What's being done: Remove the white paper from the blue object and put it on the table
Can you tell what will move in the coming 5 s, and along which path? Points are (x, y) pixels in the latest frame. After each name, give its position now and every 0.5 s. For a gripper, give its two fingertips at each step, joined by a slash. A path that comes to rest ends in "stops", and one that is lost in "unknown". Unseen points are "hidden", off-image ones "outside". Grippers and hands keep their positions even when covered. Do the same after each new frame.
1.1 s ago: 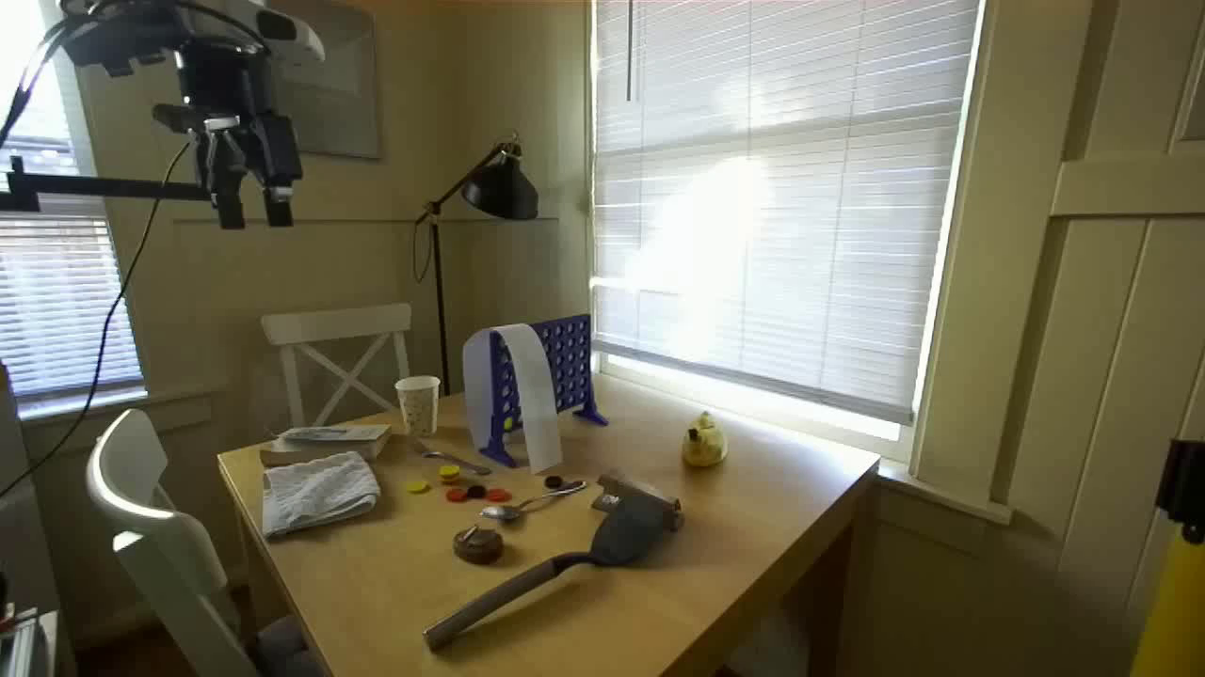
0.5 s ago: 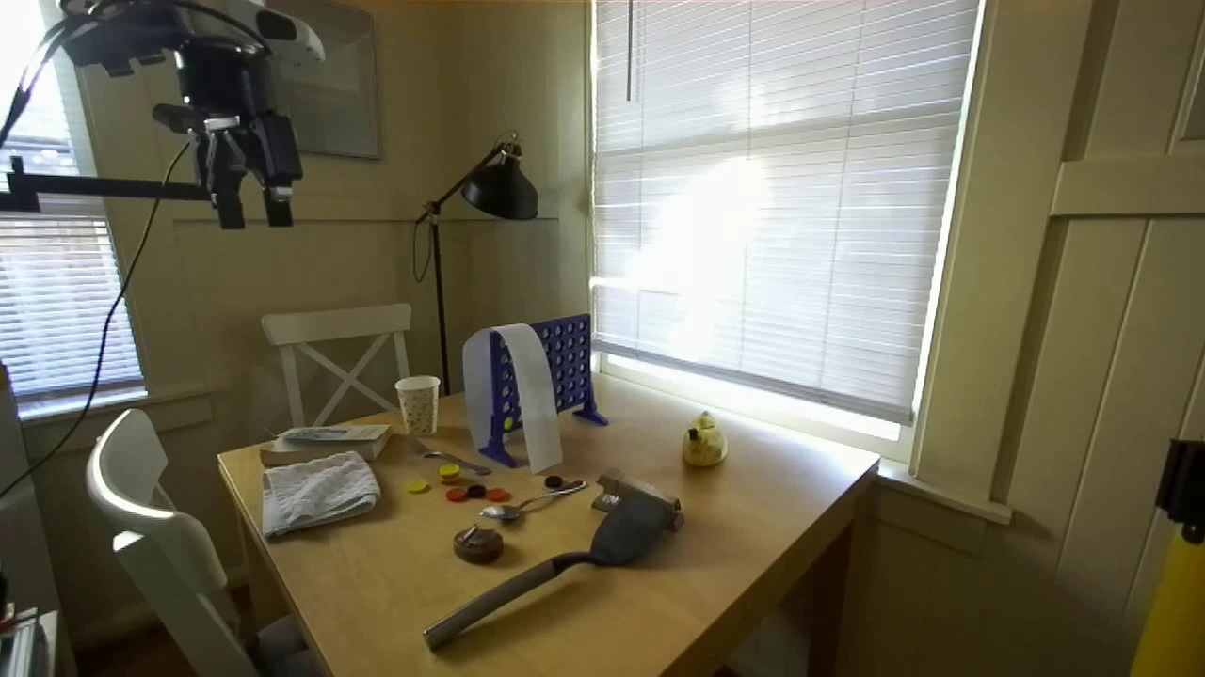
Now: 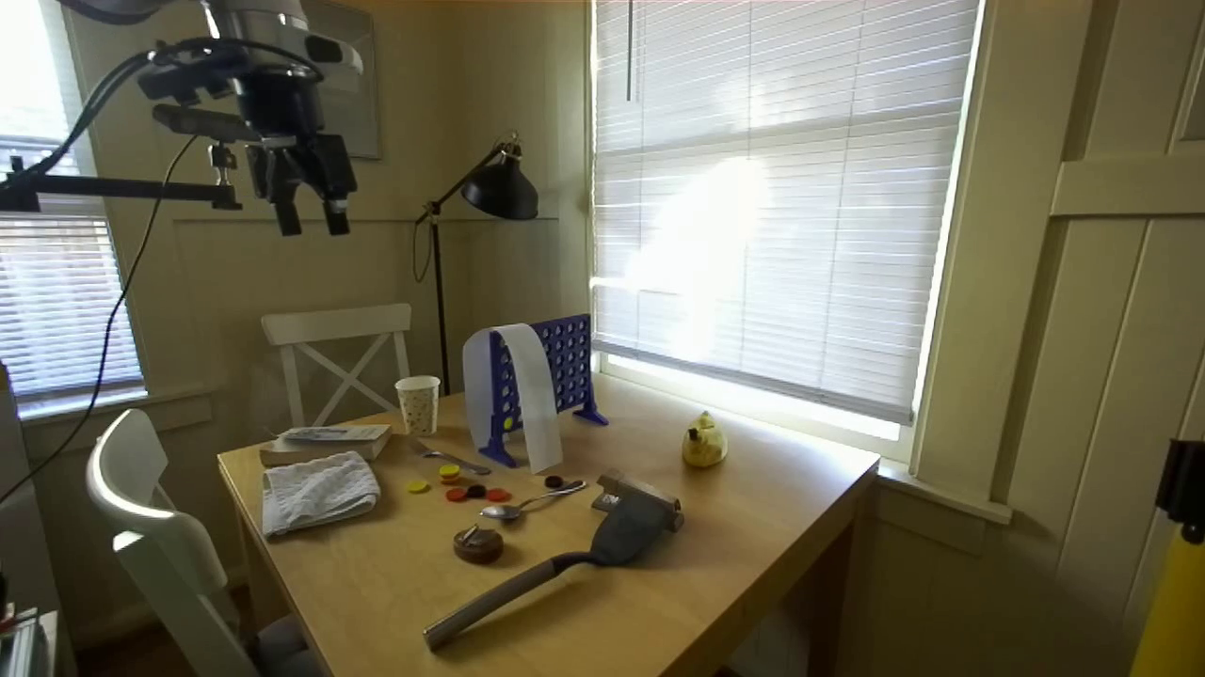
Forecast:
gripper: (339, 235)/(295, 235) (421, 257)/(379, 252) (467, 279)/(431, 270) (491, 297)/(458, 287) (496, 300)/(462, 290) (502, 318)/(472, 305) (515, 324)/(486, 314) (521, 331)/(497, 323) (520, 339)/(498, 331) (516, 337)/(504, 332) (512, 325)/(507, 323)

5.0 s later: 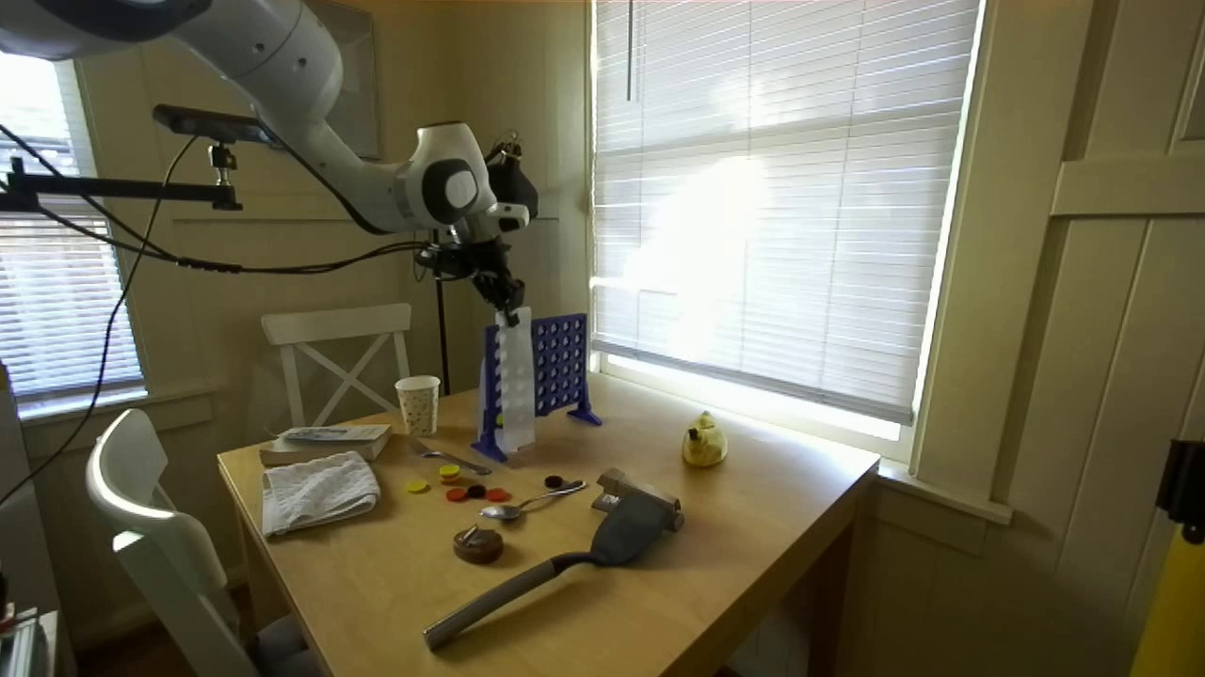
white paper strip: (512, 380) (510, 370) (507, 333) (510, 261) (586, 241) (642, 313) (640, 353) (638, 393) (640, 420) (640, 441) (646, 451)
gripper: (512, 325)/(507, 323) (509, 305)/(502, 302) (497, 284)/(497, 284) (504, 200)/(503, 200) (579, 165)/(579, 165) (634, 245)/(634, 245) (624, 280)/(624, 280) (648, 359)/(648, 359) (652, 400)/(652, 400) (653, 430)/(653, 430) (670, 411)/(658, 399)

